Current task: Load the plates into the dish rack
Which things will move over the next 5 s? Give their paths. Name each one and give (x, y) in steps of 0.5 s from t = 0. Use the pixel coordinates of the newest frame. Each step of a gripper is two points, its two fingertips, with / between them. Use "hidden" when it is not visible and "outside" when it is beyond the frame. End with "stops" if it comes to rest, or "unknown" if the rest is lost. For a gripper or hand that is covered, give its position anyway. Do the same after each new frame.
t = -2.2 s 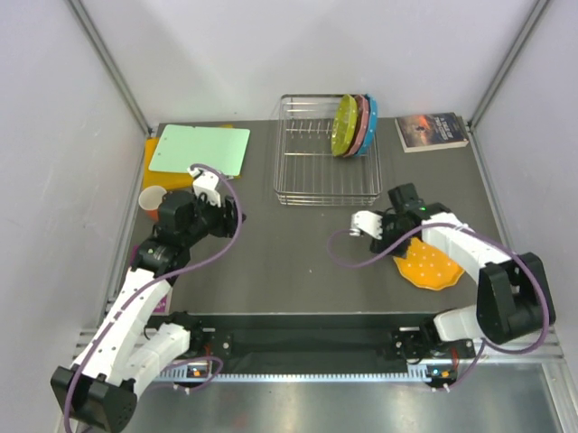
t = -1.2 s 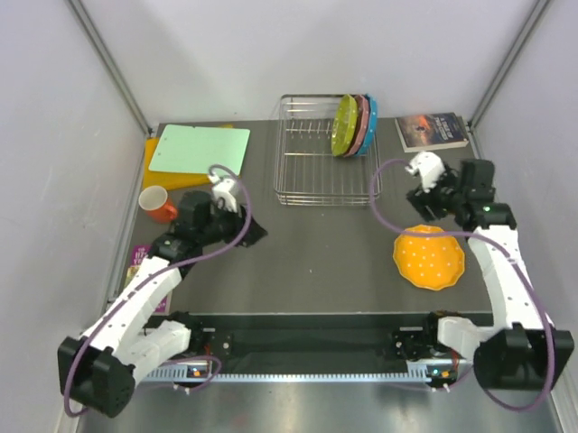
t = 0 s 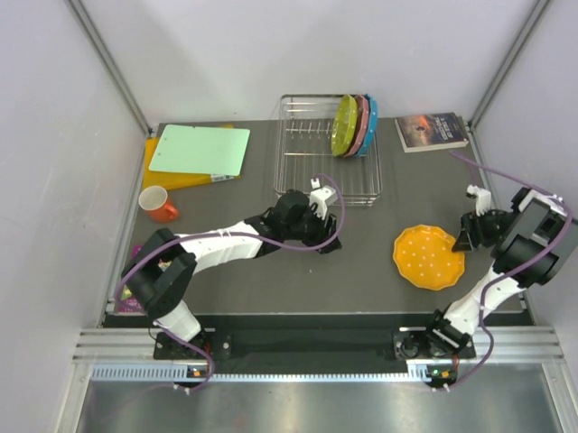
orange dotted plate: (429, 257) (414, 267) (390, 268) (390, 271) (389, 269) (387, 260) (384, 256) (384, 255) (390, 255) (393, 251) (397, 260)
robot's left gripper: (331, 239)/(341, 246) (323, 244)/(334, 251) (324, 272)/(336, 277) (346, 275)/(357, 279) (357, 273)/(366, 275) (361, 244)/(370, 245) (353, 243)/(368, 247) (344, 252)/(358, 255) (358, 267)/(371, 267) (366, 268)/(379, 268) (366, 273)/(377, 273)
robot's right gripper: (452, 250)/(463, 246) (437, 269)/(444, 265) (411, 261)/(416, 259) (404, 258)/(411, 258) (408, 262)/(415, 263) (408, 266)/(414, 272) (403, 248)/(411, 254) (405, 242)/(415, 247) (399, 239)/(410, 241) (400, 229)/(405, 231) (404, 242)/(408, 243)

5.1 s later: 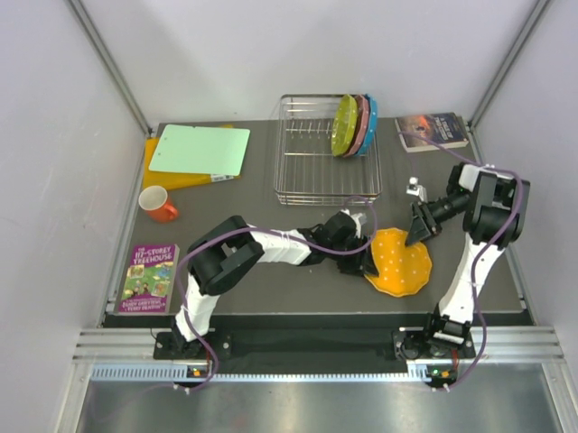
orange dotted plate: (397, 262) (396, 262) (405, 243) (427, 198) (446, 125) (390, 101) (358, 97) (343, 95) (337, 103) (335, 111) (335, 116)
robot's left gripper: (366, 272)/(377, 272) (368, 251)/(379, 251) (362, 249)/(374, 251) (343, 223)/(355, 230) (290, 188)/(304, 192) (243, 164)/(259, 164) (237, 177)/(252, 176) (249, 183)/(263, 183) (268, 193)/(281, 193) (274, 199)/(287, 199) (271, 195)/(285, 196)
robot's right gripper: (405, 247)/(409, 247) (407, 267)/(409, 268) (418, 249)/(419, 248) (435, 207)/(437, 205) (458, 133)/(462, 132) (397, 108)/(401, 108) (357, 99)/(363, 99) (347, 99)/(353, 98) (340, 107)/(346, 105) (340, 112)/(346, 110) (337, 115)/(342, 113)

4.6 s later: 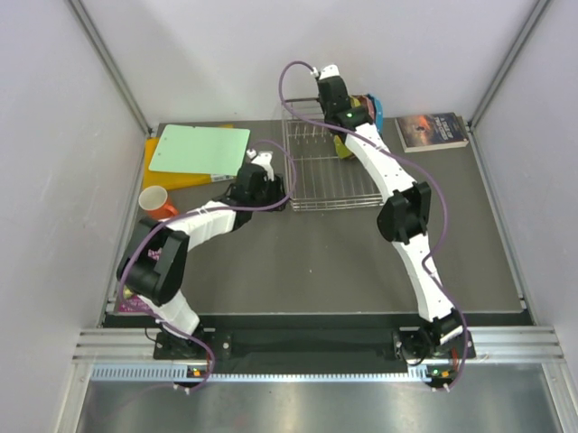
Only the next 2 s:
orange dotted plate: (335, 114) (335, 116) (336, 125) (339, 127) (343, 127)
robot's left gripper: (273, 199)/(287, 200) (269, 192)/(283, 193) (264, 185)/(279, 186) (253, 178)/(269, 180) (251, 168)/(268, 172)
robot's right gripper: (338, 114)/(343, 112) (336, 117)/(342, 116) (334, 127)/(339, 126) (332, 137)/(353, 127) (330, 120)/(359, 104)

